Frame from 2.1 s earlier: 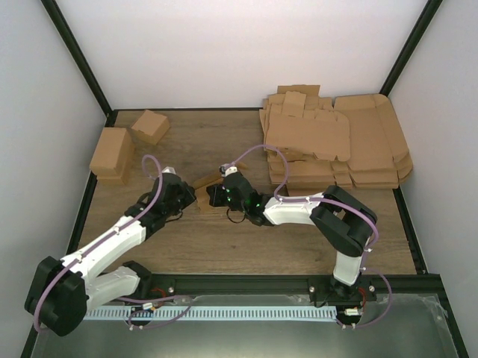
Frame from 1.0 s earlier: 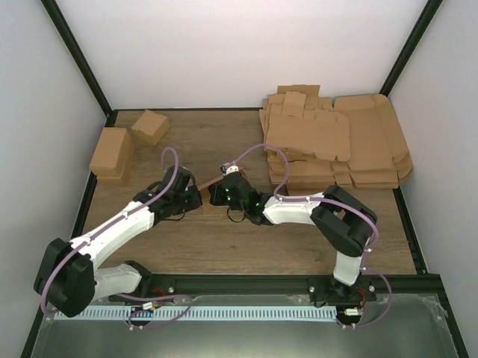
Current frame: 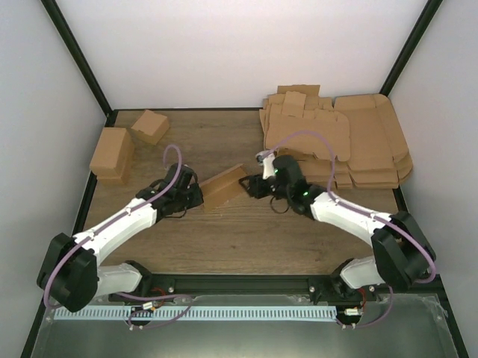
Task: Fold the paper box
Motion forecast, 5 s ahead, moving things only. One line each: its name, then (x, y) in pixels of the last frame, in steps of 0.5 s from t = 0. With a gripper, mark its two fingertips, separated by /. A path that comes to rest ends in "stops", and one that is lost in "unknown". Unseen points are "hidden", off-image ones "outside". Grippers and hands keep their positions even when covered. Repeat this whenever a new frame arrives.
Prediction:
robot's left gripper: (199, 196)/(200, 196) (199, 194)/(200, 193) (199, 191)/(201, 191) (197, 190)/(200, 190) (191, 189)/(207, 189) (198, 186)/(206, 186) stops
robot's right gripper: (240, 181)/(250, 179) (249, 173)/(259, 167) (250, 171)/(259, 163) (246, 170)/(248, 168) (247, 172)/(248, 172) stops

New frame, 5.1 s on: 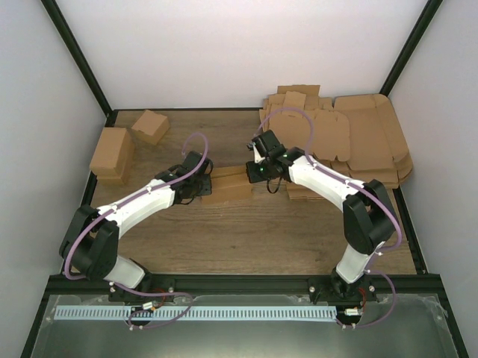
robot's right gripper: (251, 174)/(251, 174) (250, 177)/(250, 177) (250, 179)/(250, 179) (251, 180)/(251, 180) (251, 181)/(251, 181) (251, 181)/(251, 181) (251, 181)/(251, 181) (251, 181)/(251, 181) (251, 181)/(251, 181) (251, 181)/(251, 181) (249, 189)/(256, 187)

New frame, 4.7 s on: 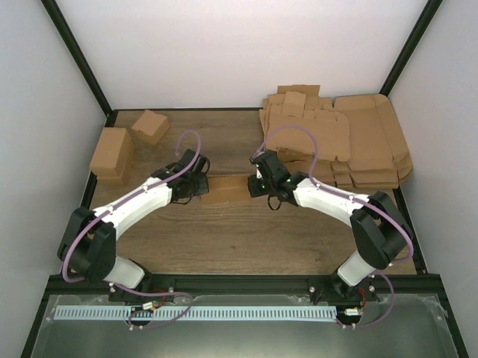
robot's left gripper: (199, 186)/(199, 186) (199, 186)/(199, 186) (199, 186)/(199, 186) (200, 185)/(200, 185) (191, 187)/(208, 186) (208, 167)/(208, 167) (211, 185)/(211, 185) (212, 184)/(212, 184) (213, 183)/(213, 183) (209, 176)/(209, 176) (207, 185)/(207, 185)
robot's right gripper: (250, 184)/(253, 183) (246, 185)/(255, 183) (235, 164)/(235, 164) (239, 178)/(239, 178) (242, 181)/(242, 181) (242, 181)/(242, 181) (242, 183)/(242, 183) (243, 173)/(243, 173) (246, 180)/(246, 180) stops

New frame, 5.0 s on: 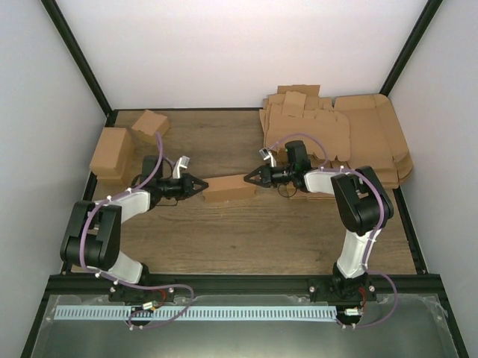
brown cardboard box: (229, 188) (229, 188) (229, 187) (233, 193) (237, 200) (238, 203) (238, 205) (236, 204) stops
robot's left gripper: (207, 185)/(207, 185) (207, 179)/(207, 179) (207, 185)/(207, 185) (216, 176)/(216, 176) (223, 205)/(223, 205) (214, 184)/(237, 189) (199, 199)/(224, 200) (195, 215)/(210, 206) (201, 217)/(213, 206) (207, 217)/(217, 205) (214, 208)/(220, 199)
robot's right gripper: (245, 179)/(245, 179) (245, 177)/(245, 177) (245, 180)/(245, 180) (249, 174)/(249, 174) (257, 196)/(257, 196) (265, 198)/(272, 198) (256, 188)/(270, 189) (253, 192)/(261, 194) (260, 193)/(263, 195) stops

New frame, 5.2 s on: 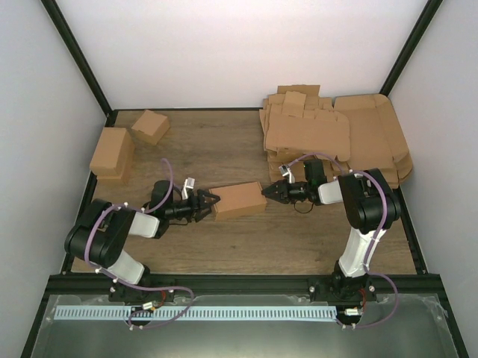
brown cardboard box: (238, 201) (221, 184) (163, 152) (108, 139) (104, 137) (105, 138) (105, 140) (105, 140) (105, 141) (104, 142) (103, 145)
robot's left gripper: (215, 207)/(220, 198) (214, 200)/(219, 194) (135, 160)/(137, 152) (91, 157)/(89, 146) (87, 153)/(82, 142) (100, 153)/(95, 142) (100, 154)/(96, 143) (101, 155)/(96, 144) (99, 156)/(95, 144) (100, 166)/(93, 145) (96, 172)/(90, 147)
robot's right gripper: (263, 192)/(265, 194) (264, 189)/(267, 191) (269, 170)/(276, 171) stops

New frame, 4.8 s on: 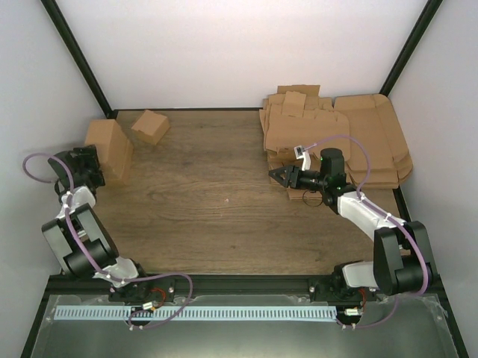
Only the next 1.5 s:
robot's left gripper: (98, 169)/(91, 145) (94, 175)/(88, 148) (99, 192)/(100, 165) (145, 200)/(154, 179)
robot's right gripper: (270, 173)/(276, 174) (270, 174)/(276, 175) (270, 175)/(277, 176) (276, 172)/(292, 174)

